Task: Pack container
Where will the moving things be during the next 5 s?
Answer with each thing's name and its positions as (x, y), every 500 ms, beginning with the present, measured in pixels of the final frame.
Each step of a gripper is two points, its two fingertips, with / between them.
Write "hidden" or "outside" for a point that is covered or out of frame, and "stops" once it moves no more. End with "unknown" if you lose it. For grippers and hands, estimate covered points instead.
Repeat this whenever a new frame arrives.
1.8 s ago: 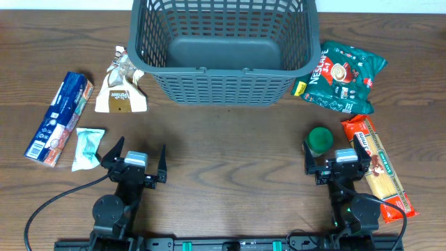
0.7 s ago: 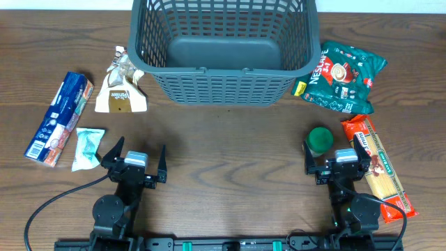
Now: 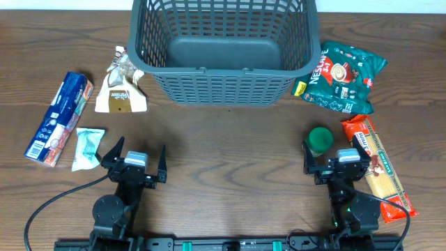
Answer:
green Nescafe bag: (340, 77) (340, 77) (340, 77) (340, 77) (340, 77) (340, 77) (340, 77) (340, 76) (338, 75) (337, 73) (356, 67)
robot's left gripper: (125, 138)/(162, 146) (126, 138)/(163, 144) (111, 113)/(152, 115) (93, 95)/(136, 92) (94, 99)/(137, 97) (97, 104)/(139, 102) stops
robot's right gripper: (310, 141)/(348, 137) (313, 137)/(348, 136) (328, 106)/(366, 110) (355, 57)/(398, 63) (365, 52)/(398, 64) (348, 69)/(377, 80) (346, 73)/(373, 85) (339, 77)/(362, 89) (342, 78)/(353, 85) (348, 79)/(348, 79) (360, 77)/(360, 78)

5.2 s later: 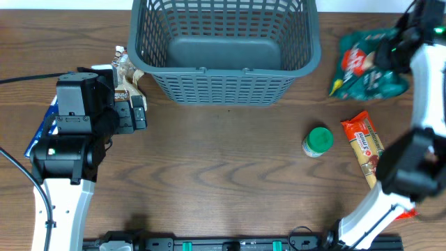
green Nescafe bag: (369, 64) (387, 13) (278, 14) (220, 37) (228, 47) (231, 51) stops
robot's right gripper: (387, 58)/(387, 59) outside outside (233, 46)/(233, 46) (222, 56)/(244, 32) outside (374, 64)/(420, 76) (325, 97)/(362, 102) (306, 122)/(338, 125) (302, 138)/(331, 142) (307, 137)/(325, 141)

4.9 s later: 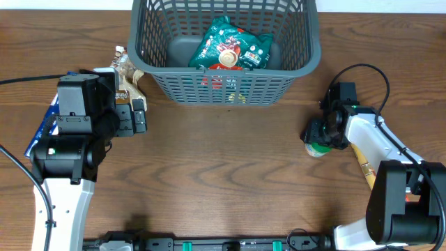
green-lidded jar: (319, 142) (319, 142) (345, 73) (336, 28) (300, 22) hidden hidden hidden (272, 74) stops
robot's right gripper: (307, 137)/(325, 141) (308, 137)/(326, 141) (342, 64)/(365, 69) (307, 17)/(334, 9) (271, 36)/(291, 23) (258, 61)/(274, 51) (257, 74)/(272, 65) (250, 78)/(275, 62) (244, 29)/(273, 8) (361, 11)/(407, 18) (389, 53)/(439, 64)

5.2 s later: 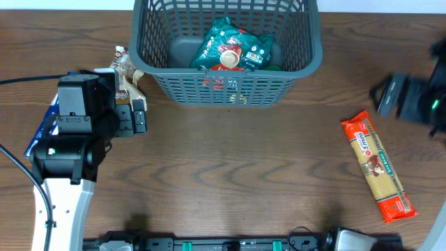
orange spaghetti packet: (378, 167) (378, 167) (378, 167) (378, 167) (378, 167) (378, 167) (378, 166) (377, 165) (371, 155) (376, 98) (344, 26)
robot's right gripper: (378, 94)/(427, 105) (370, 137)/(414, 139) (364, 126)/(401, 115) (365, 145)/(399, 140) (357, 162)/(390, 158) (361, 168)/(395, 165) (361, 168)/(393, 165) (373, 161)/(378, 161) (369, 151)/(372, 152) (384, 86)/(386, 86) outside

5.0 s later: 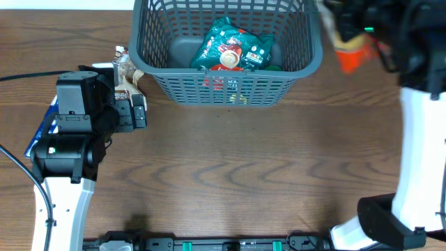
orange spaghetti packet: (341, 21) hidden (217, 51) (221, 69) (222, 87) stops
robot's left gripper: (97, 102)/(139, 101) (97, 105)/(139, 104) (97, 105)/(139, 104) (97, 107)/(139, 106) (98, 107)/(139, 106) (97, 107)/(139, 106) (30, 49)/(83, 41) (69, 56)/(107, 55) (90, 72)/(123, 71) (110, 74)/(140, 74) (114, 80)/(143, 81)
robot's right gripper: outside (234, 5)/(235, 4) (214, 52)/(214, 51) (221, 72)/(221, 70) (218, 82)/(220, 55) (219, 17)/outside (348, 10)/(394, 1) (356, 16)/(402, 9) stops

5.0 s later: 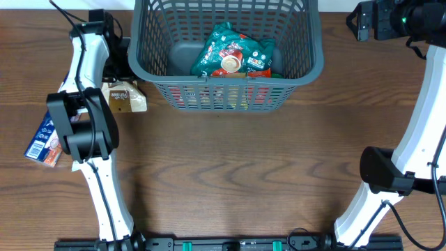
beige and brown pouch: (121, 82) (123, 82) (124, 84) (110, 71) (108, 40) (157, 18) (192, 30) (199, 45) (199, 51) stops
robot's left gripper: (114, 80)/(143, 81) (114, 81)/(140, 81) (124, 83)/(130, 83) (117, 79)/(123, 79) (71, 28)/(81, 28) outside (187, 9)/(191, 15) (188, 32)/(200, 53) (181, 15)/(200, 47) outside/(118, 11) outside/(24, 79)
robot's right gripper: (355, 19)/(401, 11) (355, 19)/(401, 11) (355, 19)/(401, 11) (358, 20)/(405, 11) (383, 19)/(432, 17) (445, 32)/outside outside outside (445, 34)/outside (443, 33)/outside (442, 31)/outside

